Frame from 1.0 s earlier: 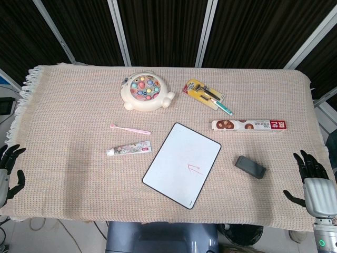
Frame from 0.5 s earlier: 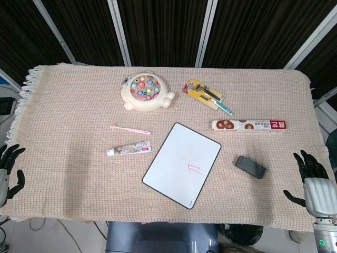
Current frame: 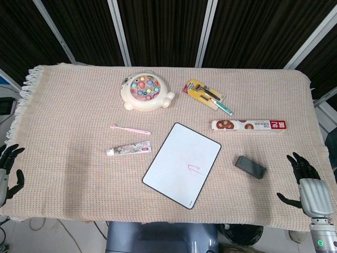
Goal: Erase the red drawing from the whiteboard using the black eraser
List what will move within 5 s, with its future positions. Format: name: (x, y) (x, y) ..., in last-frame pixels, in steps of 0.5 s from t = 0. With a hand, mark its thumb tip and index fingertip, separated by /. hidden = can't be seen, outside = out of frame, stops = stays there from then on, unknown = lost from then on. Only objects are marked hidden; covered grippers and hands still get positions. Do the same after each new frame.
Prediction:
black eraser: (251, 167) (251, 167) (251, 167) (251, 167) (248, 165) (232, 157) (208, 154) (198, 164) (192, 176) (196, 171) (211, 158)
right robot hand: (277, 193)/(287, 155) (266, 189)/(276, 153) (250, 178)/(259, 153) (245, 173)/(250, 156) (243, 171)/(247, 156) (227, 164)/(230, 148) (205, 160)/(205, 144) (195, 170)/(194, 154) (190, 183)/(187, 167) (193, 178)/(191, 161) (207, 164)/(206, 148)

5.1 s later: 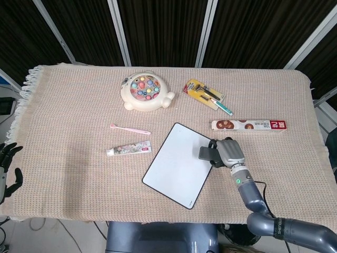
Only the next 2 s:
black eraser: (214, 155) (234, 156) (247, 162) stops
right robot hand: (210, 161)/(209, 145) (230, 163)/(230, 147) (244, 171)/(242, 148) (255, 179)/(254, 145) (276, 185)/(284, 148)

